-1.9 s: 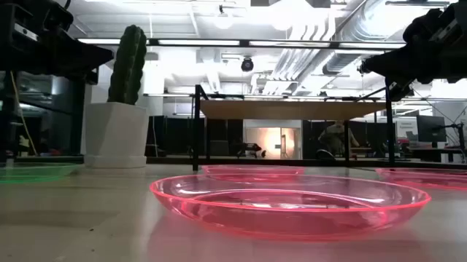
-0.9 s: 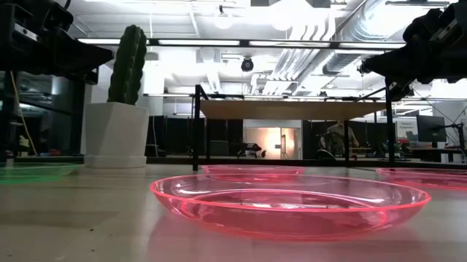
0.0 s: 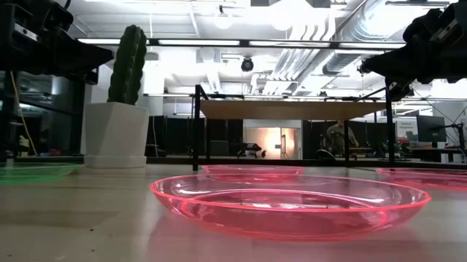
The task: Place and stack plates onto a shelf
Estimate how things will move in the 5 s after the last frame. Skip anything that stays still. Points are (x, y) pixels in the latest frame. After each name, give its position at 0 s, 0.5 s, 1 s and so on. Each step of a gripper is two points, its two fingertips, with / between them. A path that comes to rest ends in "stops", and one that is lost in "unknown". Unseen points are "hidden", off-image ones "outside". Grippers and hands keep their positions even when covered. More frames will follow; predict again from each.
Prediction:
robot's left gripper: (113, 56)/(113, 56) (113, 56)/(113, 56) (113, 56)/(113, 56) (113, 56)/(113, 56) (113, 56)/(113, 56) (113, 56)/(113, 56) (113, 56)/(113, 56) (113, 56)/(113, 56) (113, 55)/(113, 55) (113, 55)/(113, 55) (114, 43)/(114, 43)
robot's right gripper: (365, 66)/(365, 66) (365, 66)/(365, 66) (365, 66)/(365, 66) (365, 66)/(365, 66) (365, 66)/(365, 66) (365, 66)/(365, 66) (365, 66)/(365, 66) (368, 24)/(368, 24) (352, 13)/(352, 13) (328, 104)/(328, 104) (306, 135)/(306, 135)

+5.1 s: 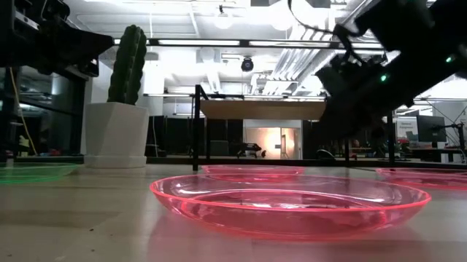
pink transparent plate: (252, 172) (252, 172) (252, 172) (255, 172) (264, 155) (270, 97) (278, 53) (303, 73) (327, 93) (332, 97) (333, 98)
pink transparent plate: (290, 205) (290, 205) (290, 205) (290, 205) (296, 214) (305, 226) stops
robot's right gripper: (305, 143)/(306, 144) (288, 150)/(300, 159) (283, 163)/(296, 173) (284, 170)/(290, 175) (283, 156)/(283, 156) (279, 99)/(279, 99) (312, 50)/(312, 50) (353, 69)/(353, 69) (352, 86)/(352, 86) (352, 85)/(352, 85) (326, 79)/(330, 84)

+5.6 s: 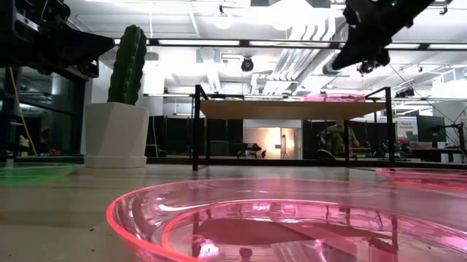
robot's right gripper: (334, 69)/(334, 69) (337, 94)/(337, 94) (339, 94)/(339, 94) (339, 97)/(339, 97) (334, 87)/(334, 87) (308, 35)/(308, 35) (313, 46)/(313, 46) (334, 60)/(334, 60) (347, 67)/(347, 67) (336, 69)/(336, 69) (346, 68)/(346, 68)

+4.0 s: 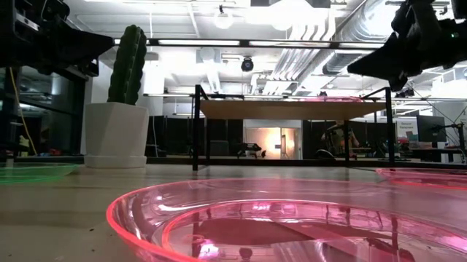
robot's left gripper: (114, 43)/(114, 43) (114, 42)/(114, 42) (114, 43)/(114, 43) (114, 43)/(114, 43) (117, 36)/(117, 36) (133, 65)/(127, 56) (114, 128)/(105, 123) (94, 149)/(95, 141) (108, 141)/(84, 140) (82, 150)/(52, 152) (81, 174)/(51, 178)
robot's right gripper: (347, 67)/(347, 67) (336, 69)/(336, 69) (346, 68)/(346, 68) (352, 67)/(352, 67) (350, 64)/(350, 64) (351, 60)/(351, 60) (351, 62)/(351, 62) (351, 64)/(351, 64) (350, 65)/(350, 65) stops

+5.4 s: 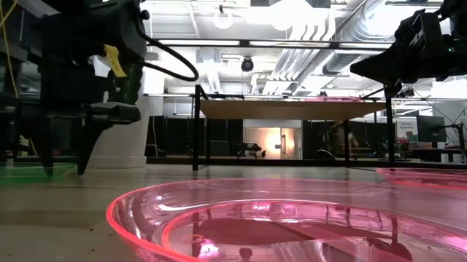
green transparent plate: (31, 172) (42, 169) (129, 102) (188, 87) (246, 72) (254, 77) (250, 86) (247, 95) (250, 99) stops
robot's left gripper: (78, 176)/(51, 178) (103, 155)/(102, 155) (154, 70)/(154, 70) (222, 18)/(222, 18) (233, 55)/(233, 55) (225, 76)/(225, 76) (221, 87)/(221, 87) (223, 85)/(226, 84) (225, 65)/(230, 62) (210, 29)/(210, 22) (192, 26)/(190, 19)
robot's right gripper: (350, 69)/(350, 69) (350, 69)/(350, 70) (350, 72)/(350, 72) (350, 74)/(350, 74) (349, 76)/(349, 76) (350, 81)/(350, 81) (350, 81)/(350, 81) (350, 81)/(350, 81) (349, 69)/(349, 69) (350, 50)/(350, 50) (360, 18)/(355, 28)

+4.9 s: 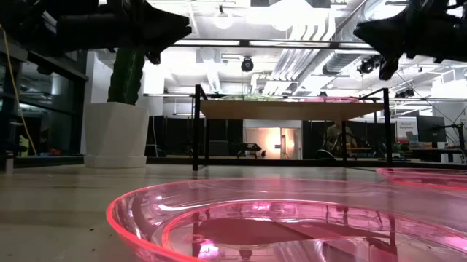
pink transparent plate: (430, 178) (430, 178) (430, 178) (430, 178) (428, 178) (421, 178) (409, 179) (408, 180) stops
robot's right gripper: (356, 27)/(354, 32) (395, 50)/(387, 70) outside outside outside (461, 174)/(462, 175) (417, 120)/(417, 120) (419, 134)/(419, 134) (406, 159)/(416, 167) (401, 166)/(409, 178) (396, 174)/(401, 180)

